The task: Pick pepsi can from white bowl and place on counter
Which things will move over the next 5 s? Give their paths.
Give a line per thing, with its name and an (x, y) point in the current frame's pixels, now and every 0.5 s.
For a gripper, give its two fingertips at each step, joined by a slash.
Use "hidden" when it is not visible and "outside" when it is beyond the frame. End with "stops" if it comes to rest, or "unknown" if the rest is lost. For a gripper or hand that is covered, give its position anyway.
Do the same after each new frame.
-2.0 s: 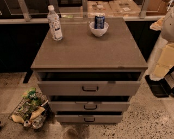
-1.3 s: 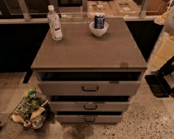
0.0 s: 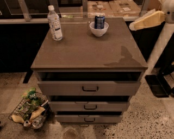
blue pepsi can: (100, 23) (100, 23) (100, 23) (100, 23) (100, 23) (100, 23) (100, 23) (100, 23) (100, 23) (98, 23) (95, 23)
robot gripper: (131, 27)/(132, 24) (129, 26)/(130, 22) (126, 25)/(127, 21) (116, 22)/(118, 18) (107, 20)/(109, 17) (101, 22)/(104, 18) (95, 24)/(99, 18) (91, 26)/(95, 20) (89, 26)/(94, 20) (89, 25)/(94, 20) (90, 23)/(95, 19)

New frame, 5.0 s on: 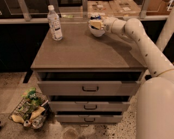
blue pepsi can: (95, 23) (95, 23) (94, 23) (96, 18) (98, 14) (101, 12) (110, 13) (112, 23) (117, 33) (119, 39) (119, 39)
robot gripper: (90, 23)/(95, 19) (90, 23)/(94, 19) (89, 23)/(94, 19) (90, 18)/(95, 14) (92, 13)/(97, 9) (95, 10)/(101, 6) (103, 11)/(108, 8) (105, 22)/(111, 17) (110, 31)/(116, 26) (113, 37)/(118, 32) (113, 38)/(119, 33)

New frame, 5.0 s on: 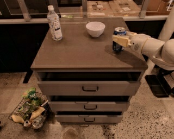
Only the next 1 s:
robot gripper: (113, 38)/(119, 33) (111, 39)/(120, 32) (109, 40)/(120, 31)

